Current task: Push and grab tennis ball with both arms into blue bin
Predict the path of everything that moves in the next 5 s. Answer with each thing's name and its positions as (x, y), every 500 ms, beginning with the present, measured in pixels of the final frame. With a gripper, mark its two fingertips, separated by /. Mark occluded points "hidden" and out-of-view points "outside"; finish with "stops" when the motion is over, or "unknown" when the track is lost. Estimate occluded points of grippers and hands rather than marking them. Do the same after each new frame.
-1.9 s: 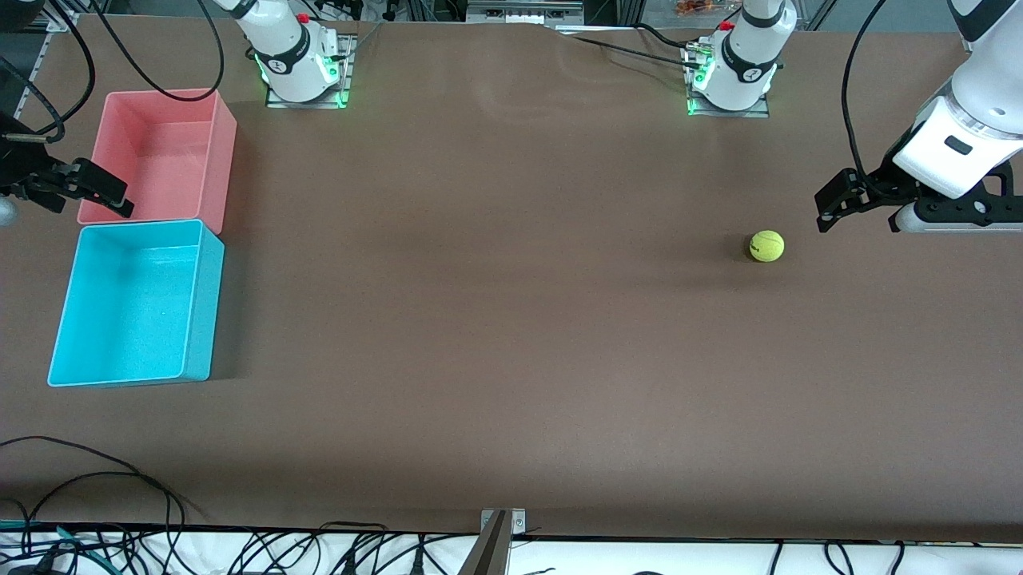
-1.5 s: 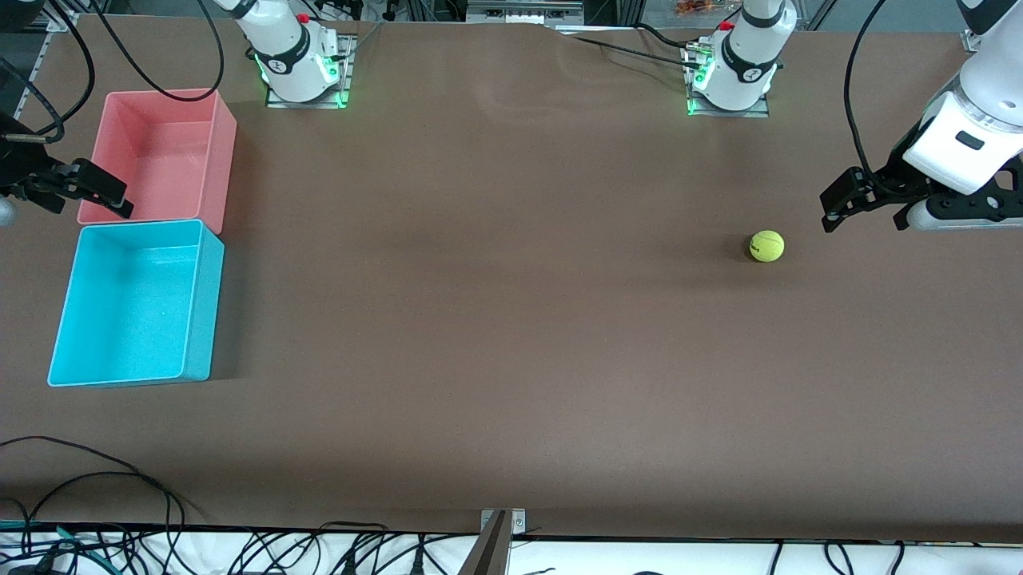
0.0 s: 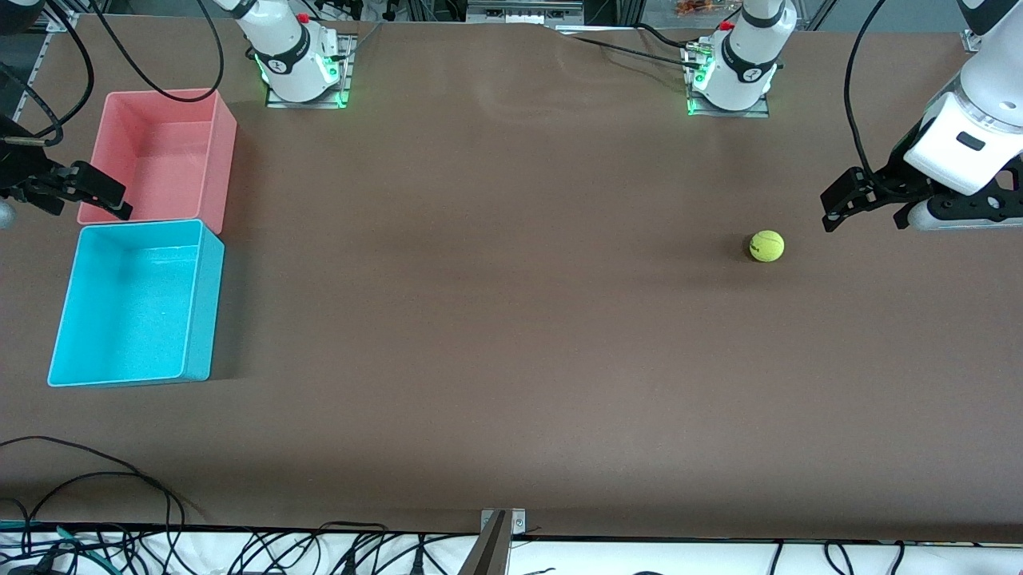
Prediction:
robot's left gripper: (828, 225)/(894, 222) (827, 224)/(893, 223) (827, 223)/(893, 223) (827, 222)/(893, 222) (826, 220)/(892, 220) (825, 217)/(891, 217) (826, 217)/(891, 216) (840, 218)/(905, 216) (922, 230)/(973, 218) (957, 234)/(962, 231) (948, 241)/(948, 240)

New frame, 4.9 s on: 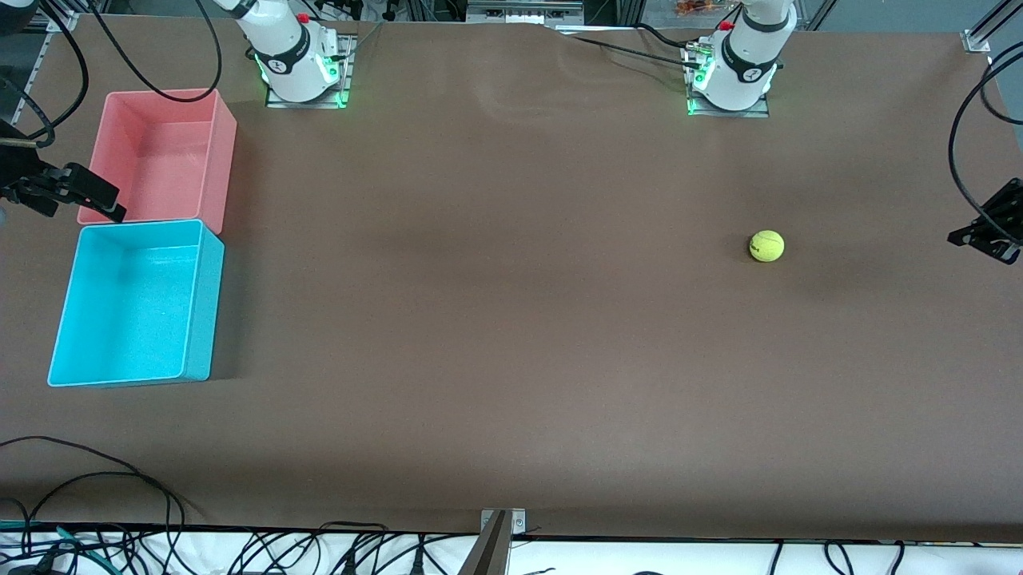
yellow tennis ball: (767, 246) (767, 246) (767, 246) (767, 246) (767, 246) (767, 246) (711, 248) (594, 253) (478, 257) (380, 262) (295, 262)
robot's left gripper: (953, 239)/(953, 239) (897, 255)/(897, 254) (846, 255)/(845, 255) (816, 252)/(816, 251) (813, 251)/(813, 251) (829, 247)/(829, 247) (743, 255)/(743, 255) (709, 255)/(709, 254) (744, 260)/(744, 259) (822, 277)/(823, 275) (857, 297)/(863, 285)
robot's right gripper: (57, 211)/(119, 217) (57, 211)/(119, 217) (57, 212)/(119, 217) (57, 212)/(119, 217) (57, 212)/(119, 217) (57, 212)/(119, 217) (57, 212)/(119, 217) (57, 212)/(119, 217) (72, 215)/(134, 218) (95, 218)/(157, 219) (130, 216)/(189, 215)

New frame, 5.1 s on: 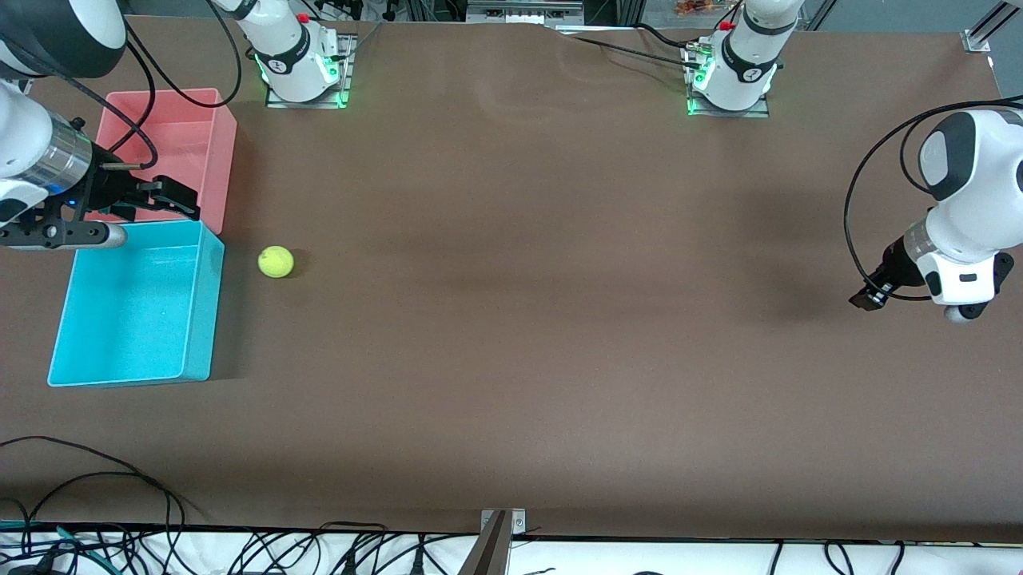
yellow tennis ball: (275, 262) (243, 258) (256, 252) (261, 255) (262, 256) (264, 258) (267, 261) (263, 265) (248, 273) (233, 281) (209, 277)
robot's left gripper: (854, 301)/(867, 284) (829, 296)/(874, 276) (829, 250)/(890, 246) (814, 248)/(881, 253) (824, 254)/(893, 264) (851, 258)/(920, 269) (848, 242)/(916, 253) (858, 227)/(926, 237) stops
robot's right gripper: (135, 216)/(194, 215) (141, 212)/(199, 212) (179, 221)/(231, 220) (226, 235)/(271, 233) (245, 252)/(287, 248) (238, 257)/(280, 252) (241, 257)/(283, 253) (243, 260)/(282, 256) (249, 264)/(278, 262) (213, 279)/(246, 278) (190, 272)/(225, 271)

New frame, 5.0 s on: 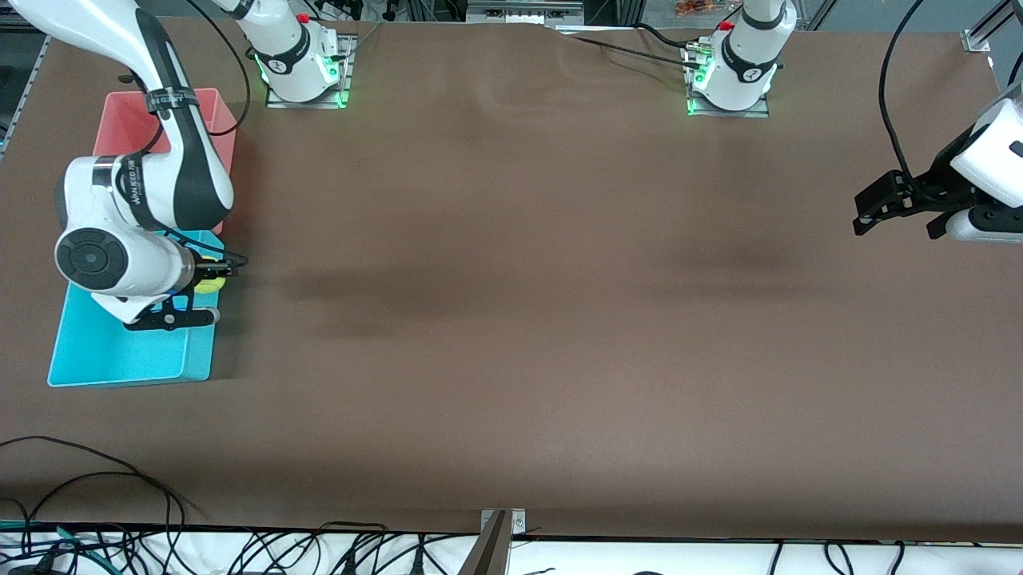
yellow tennis ball: (208, 276) (146, 265) (133, 249) (155, 258) (173, 260) (177, 261) stops
robot's right gripper: (188, 273)/(224, 271) (126, 263)/(164, 259) (118, 249)/(152, 243) (147, 259)/(173, 251) (164, 261)/(187, 251) (160, 265)/(188, 253) (129, 278)/(163, 264) (100, 306)/(146, 289) (110, 286)/(162, 279) (87, 281)/(144, 280) (57, 271)/(118, 274)

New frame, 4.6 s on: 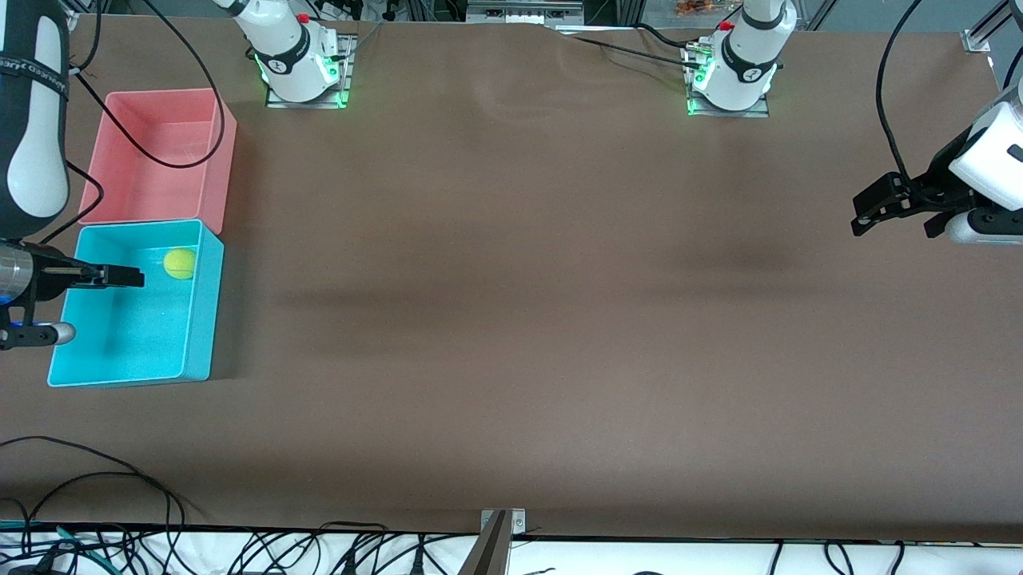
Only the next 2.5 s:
robot's right gripper: (82, 280)/(139, 280) (55, 266)/(116, 270) (71, 224)/(133, 227) (55, 200)/(120, 203) (49, 185)/(115, 188) (50, 181)/(115, 185)

